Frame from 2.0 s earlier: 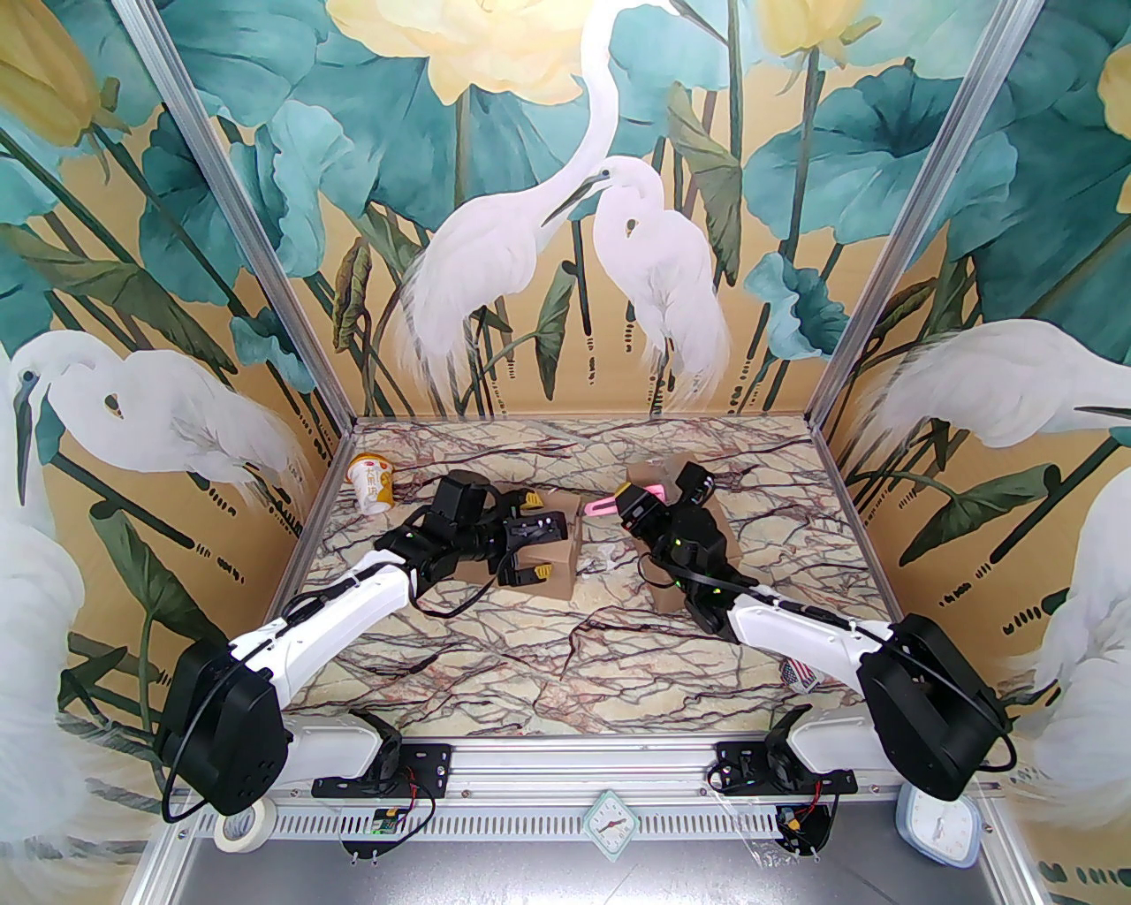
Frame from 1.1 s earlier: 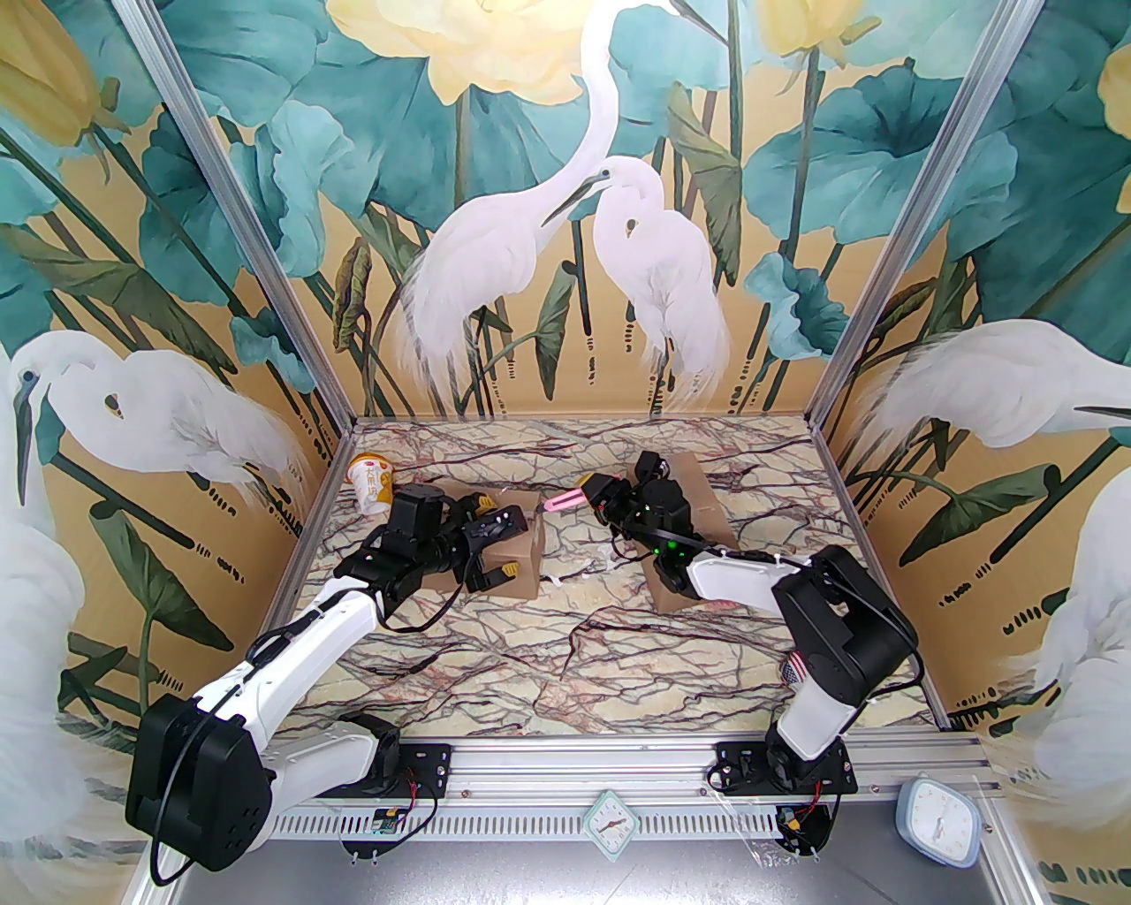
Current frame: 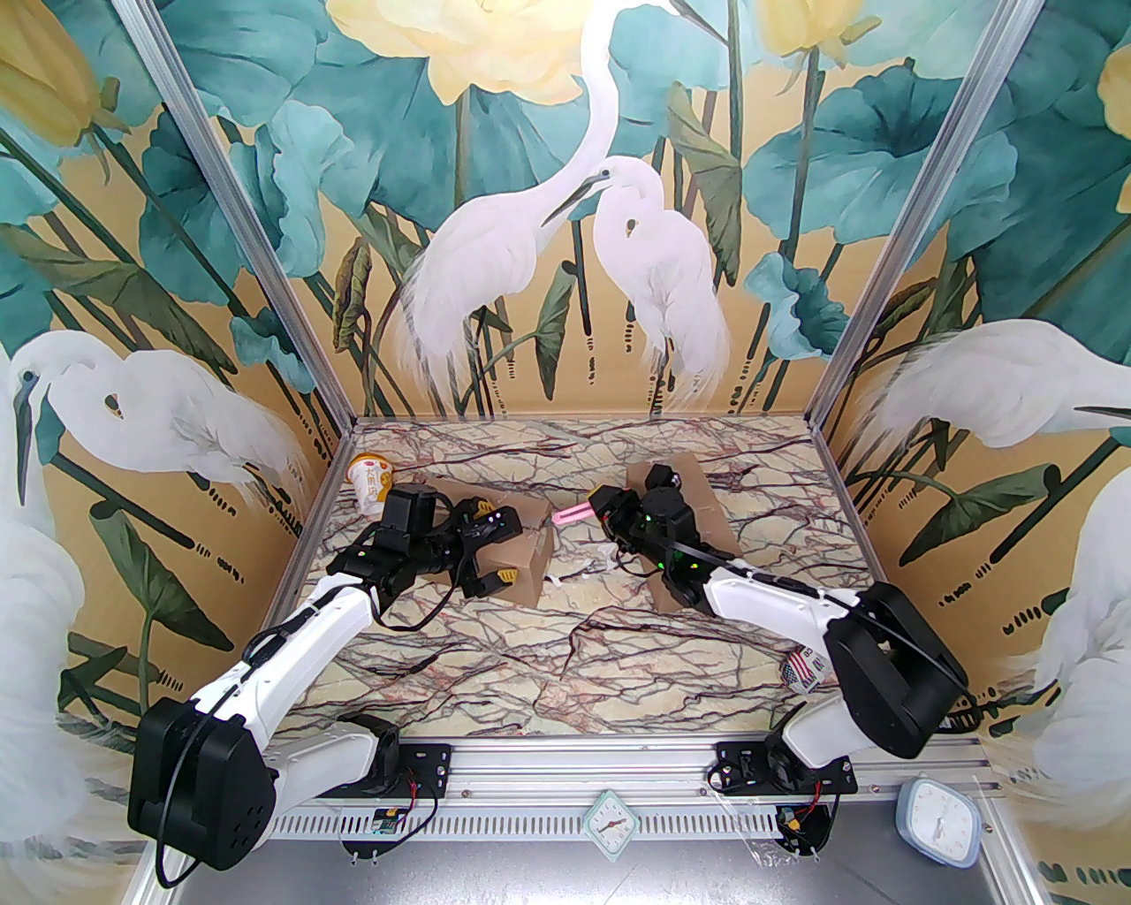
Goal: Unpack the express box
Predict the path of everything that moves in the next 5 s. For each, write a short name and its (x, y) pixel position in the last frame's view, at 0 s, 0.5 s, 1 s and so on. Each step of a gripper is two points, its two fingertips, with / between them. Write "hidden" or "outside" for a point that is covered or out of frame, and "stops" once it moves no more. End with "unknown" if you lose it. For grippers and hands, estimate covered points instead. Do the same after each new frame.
cardboard box: (484, 539) (482, 538) (478, 537) (476, 536) (475, 530) (473, 524) (472, 523) (472, 523) (477, 521) (488, 518) (493, 518)
pink utility knife: (588, 509) (583, 507) (576, 506) (574, 507) (572, 512) (583, 514) (588, 525) (557, 551) (544, 545) (563, 526) (575, 525)
left gripper: (516, 576)/(493, 507) (516, 573)/(493, 504) (516, 568)/(493, 500) (517, 566)/(494, 500) (518, 558)/(491, 493) (515, 545)/(479, 482) (504, 509)/(460, 464) (465, 473)/(422, 450) (436, 498)/(395, 490) (448, 514)/(401, 518) (450, 492)/(398, 491)
right gripper: (597, 514)/(590, 497) (592, 511)/(585, 493) (585, 510)/(578, 491) (582, 511)/(575, 493) (581, 514)/(572, 497) (591, 518)/(583, 500) (595, 529)/(588, 512) (564, 553)/(557, 538) (551, 547)/(543, 533) (568, 529)/(559, 516) (578, 527)/(569, 516)

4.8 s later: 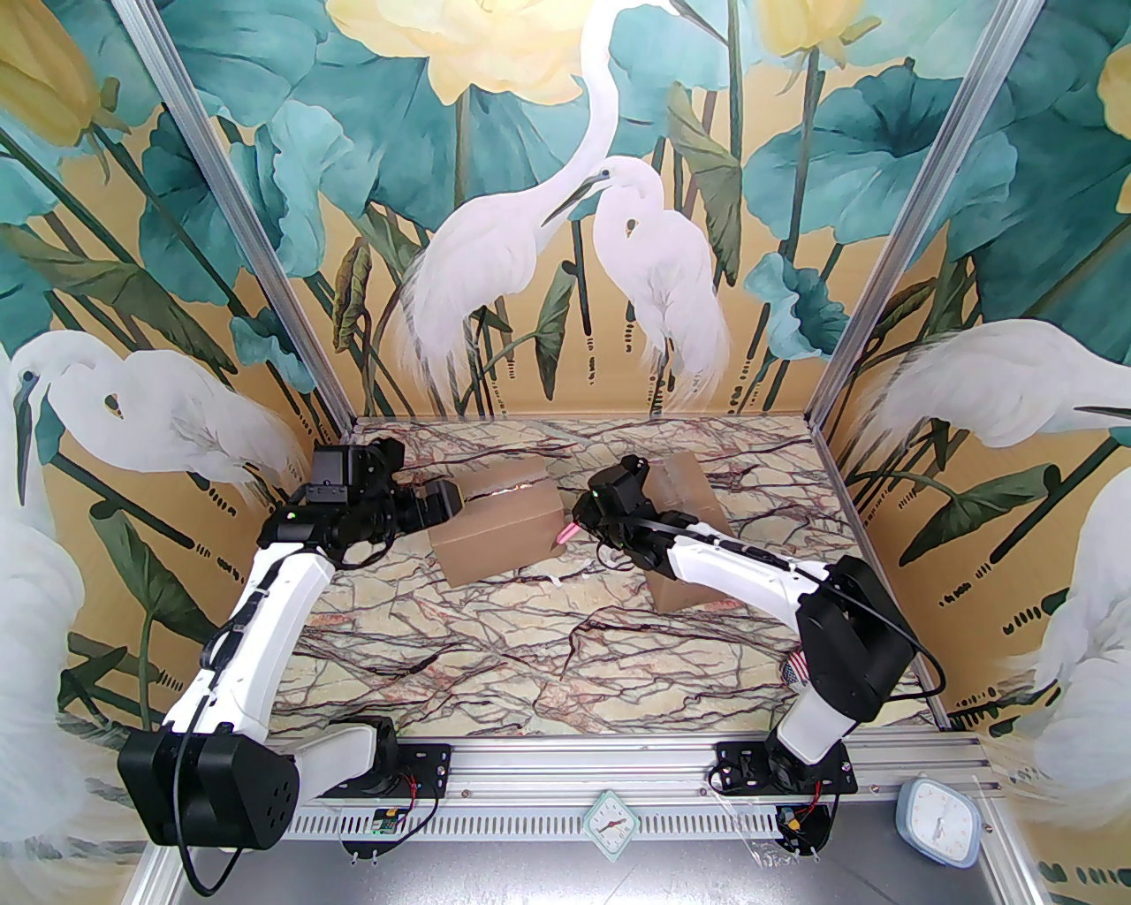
pink utility knife: (580, 520) (567, 532) (570, 500) (551, 478) (521, 471) (546, 453) (583, 445) (599, 484) (586, 497) (591, 498) (597, 500)
left gripper: (451, 509)/(403, 498) (449, 467)/(391, 479) (456, 493)/(407, 492) (469, 528)/(421, 519) (499, 547)/(455, 521) (504, 554)/(463, 517) (503, 562)/(468, 512) (510, 574)/(491, 501) (517, 574)/(511, 499) stops
right gripper: (583, 523)/(574, 511) (571, 534)/(562, 523) (572, 501)/(563, 491) (553, 479)/(541, 472) (524, 478)/(511, 470) (548, 460)/(536, 449) (584, 449)/(574, 437) (604, 489)/(596, 475) (591, 501)/(582, 486) (596, 503)/(587, 488) (601, 505)/(592, 489)

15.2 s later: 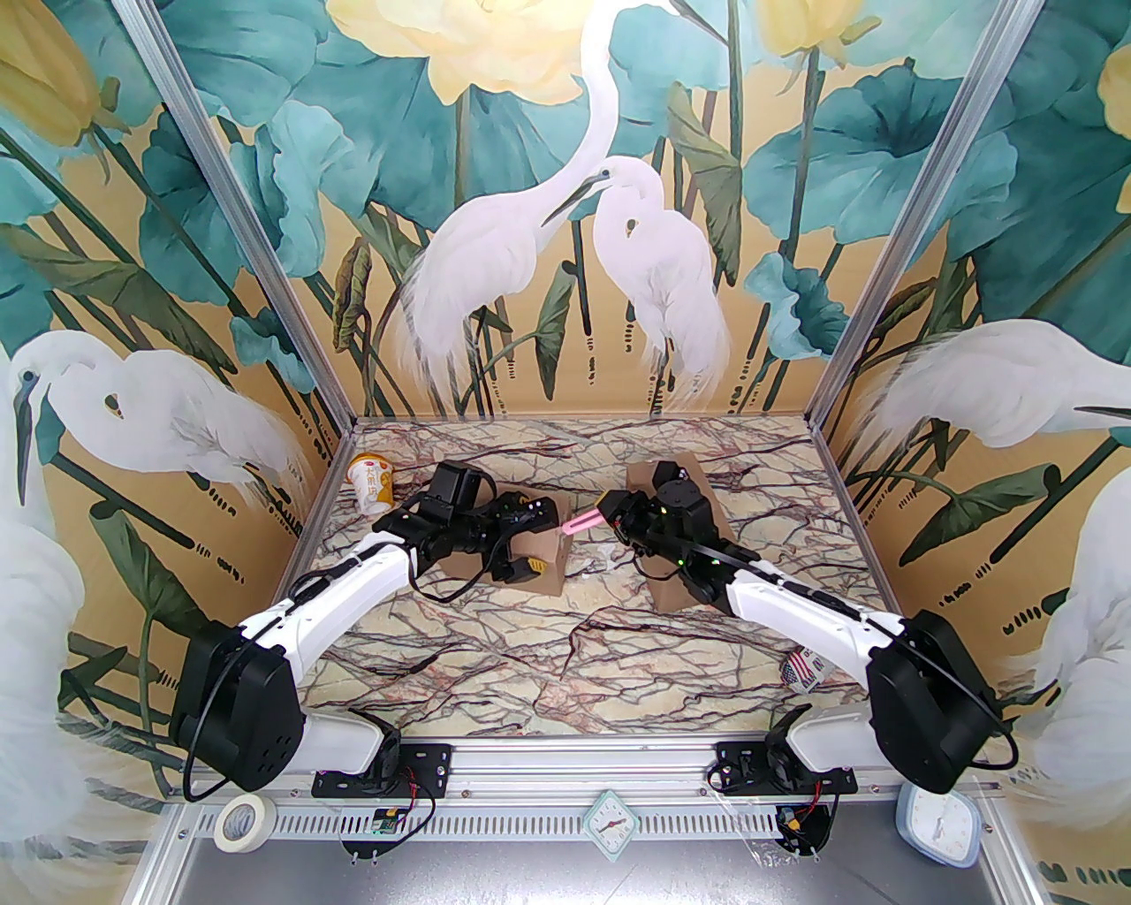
pink utility knife: (597, 513) (617, 514) (615, 525) (594, 544) (581, 551) (594, 545) (599, 555) (575, 576) stops
left gripper: (543, 566)/(525, 502) (539, 564)/(521, 501) (533, 552)/(510, 493) (525, 531)/(492, 480) (515, 510)/(474, 467) (505, 500)/(462, 461) (488, 495)/(446, 462) (469, 483)/(425, 463) (468, 475)/(417, 468) (463, 461)/(399, 475) (468, 481)/(406, 490)
right gripper: (606, 516)/(599, 500) (625, 517)/(617, 500) (623, 527)/(614, 510) (601, 545)/(593, 529) (587, 552)/(578, 538) (600, 547)/(591, 532) (605, 556)/(596, 542) (583, 577)/(573, 563) (576, 574)/(565, 560) (546, 550)/(537, 536) (534, 536)/(527, 521)

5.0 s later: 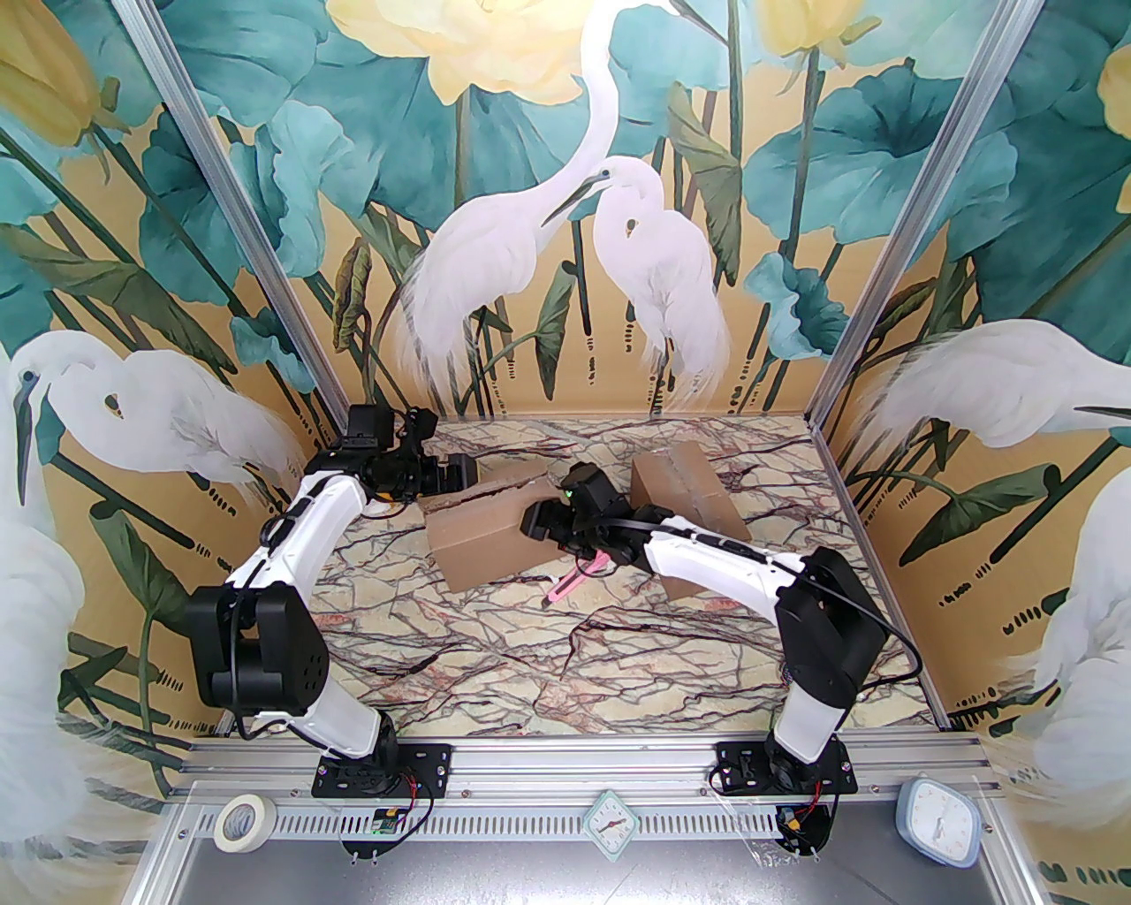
cardboard box: (493, 523) (496, 519) (494, 514) (492, 514) (490, 513) (490, 508) (491, 490) (484, 478) (481, 476) (474, 467) (472, 461)
left gripper: (468, 481)/(406, 490) (473, 504)/(428, 503) (487, 506)/(453, 493) (485, 506)/(479, 485) (465, 502)/(460, 481) (448, 497)/(445, 476) (449, 495)/(444, 474) (453, 499)/(445, 478) (456, 500)/(445, 479) (450, 498)/(440, 477) (447, 495)/(436, 474)
right gripper: (534, 536)/(527, 521) (527, 491)/(522, 477) (522, 485)/(517, 471) (517, 497)/(513, 481) (520, 498)/(517, 482) (518, 491)/(515, 475) (498, 478)/(495, 462) (485, 485)/(480, 469) (481, 486)/(476, 470) (501, 484)/(494, 466) (512, 475)/(507, 458)

